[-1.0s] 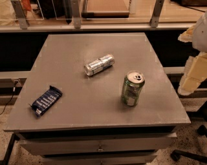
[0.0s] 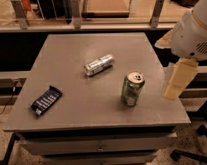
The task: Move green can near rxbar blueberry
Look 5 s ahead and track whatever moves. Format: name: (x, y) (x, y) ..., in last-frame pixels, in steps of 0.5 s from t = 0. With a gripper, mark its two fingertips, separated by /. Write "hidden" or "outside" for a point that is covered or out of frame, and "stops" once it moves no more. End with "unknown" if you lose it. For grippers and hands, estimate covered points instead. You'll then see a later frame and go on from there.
green soda can: (133, 89) (133, 89) (133, 89) (133, 89) (133, 89) (133, 89) (133, 88) (133, 87) (133, 88) (128, 86) (115, 78)
robot gripper with yellow fingers: (167, 97)/(156, 45) (165, 98)/(152, 46) (157, 97)/(144, 46) (148, 97)/(135, 48) (145, 99)/(132, 52) (142, 101)/(129, 56) (138, 98)/(128, 61) (134, 92)/(127, 69) (133, 91)/(127, 72) (129, 90)/(123, 69) (118, 82)/(110, 60)

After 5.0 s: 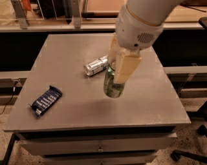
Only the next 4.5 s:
green soda can: (115, 78) (98, 77) (81, 76) (69, 77) (69, 81) (68, 86) (66, 85) (66, 81) (69, 78) (68, 79)
robot gripper with yellow fingers: (118, 82)/(110, 60) (100, 80)/(92, 60) (82, 79)/(74, 60) (70, 79)/(62, 62) (69, 84)/(61, 67) (68, 90)/(60, 72) (66, 89)/(58, 72) (66, 90)/(56, 65) (71, 99)/(53, 52) (85, 97)/(63, 46)

